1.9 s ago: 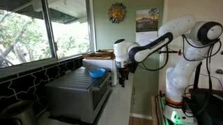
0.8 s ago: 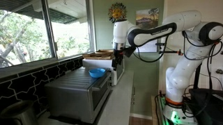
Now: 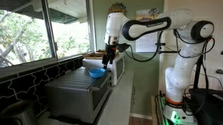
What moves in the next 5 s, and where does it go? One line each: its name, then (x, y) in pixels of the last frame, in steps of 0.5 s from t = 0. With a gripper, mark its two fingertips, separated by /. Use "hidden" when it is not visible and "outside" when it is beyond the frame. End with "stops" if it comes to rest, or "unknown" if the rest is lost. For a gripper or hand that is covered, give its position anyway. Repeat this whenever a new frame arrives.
blue bowl: (97, 73) (97, 73) (97, 73) (97, 73) (97, 73) (95, 71) (93, 69) (91, 68) (91, 64) (95, 63) (96, 62)
gripper: (111, 64)/(105, 68) (107, 67)/(100, 71) (104, 66)/(97, 69) (100, 70)/(95, 74) (96, 73)/(93, 77) (93, 72)/(93, 73) (89, 67)/(89, 67) (88, 67)/(87, 67) (88, 61)/(88, 60) (93, 58)/(93, 57) (96, 59)/(96, 58)

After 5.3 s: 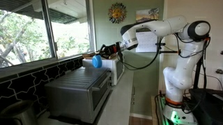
blue bowl: (97, 61) (98, 63) (100, 64) (101, 65) (102, 66) (103, 67) (103, 67) (104, 67) (105, 67) (106, 67) (107, 67)
gripper: (96, 56)/(96, 55) (98, 56)/(98, 56) (101, 59)/(101, 59) (102, 59)/(102, 59) (102, 63)/(102, 58) (103, 66)/(102, 56) (104, 66)/(101, 57) (106, 67)/(102, 58) (108, 67)/(102, 60) (110, 68)/(103, 62) (111, 69)/(103, 63)

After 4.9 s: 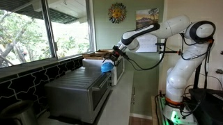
blue bowl: (107, 67) (106, 67) (105, 67) (103, 68) stops
gripper: (111, 69)/(103, 63) (111, 69)/(103, 64) (109, 66)/(100, 62) (106, 67)/(98, 64) (107, 65)/(98, 64) (107, 61)/(99, 58) (110, 63)/(101, 58) (113, 75)/(104, 69) (114, 81)/(106, 75) (114, 83)/(106, 76) (117, 84)/(108, 78)

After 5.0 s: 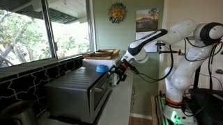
gripper: (117, 84)/(108, 78) (120, 84)/(112, 79) (123, 83)/(114, 79) (128, 83)/(119, 79) (126, 81)/(117, 76) (118, 80)/(110, 73) (115, 84)/(107, 77) (118, 87)/(109, 81) (121, 88)/(112, 82) (122, 87)/(113, 81) (124, 87)/(115, 81)

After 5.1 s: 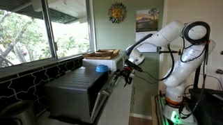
toaster oven door: (105, 93) (106, 94) (108, 95) (109, 96) (111, 99) (112, 102) (113, 105) stops
gripper: (125, 87)/(115, 81) (126, 87)/(117, 81) (129, 87)/(119, 82) (133, 88)/(123, 84) (138, 90)/(128, 88) (142, 89)/(132, 88) (139, 83)/(130, 81) (131, 76)/(123, 70) (125, 75)/(118, 67) (120, 75)/(114, 67) (114, 74)/(109, 65)

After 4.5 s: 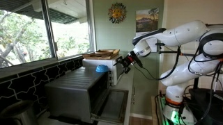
gripper: (120, 75)/(114, 67) (114, 74)/(109, 65) (111, 72)/(107, 63) (108, 71)/(106, 65) (109, 73)/(106, 64) (108, 73)/(105, 64) (106, 72)/(105, 67) (107, 70)/(105, 65) (110, 68)/(108, 63) (111, 71)/(109, 62) (110, 73)/(107, 64)

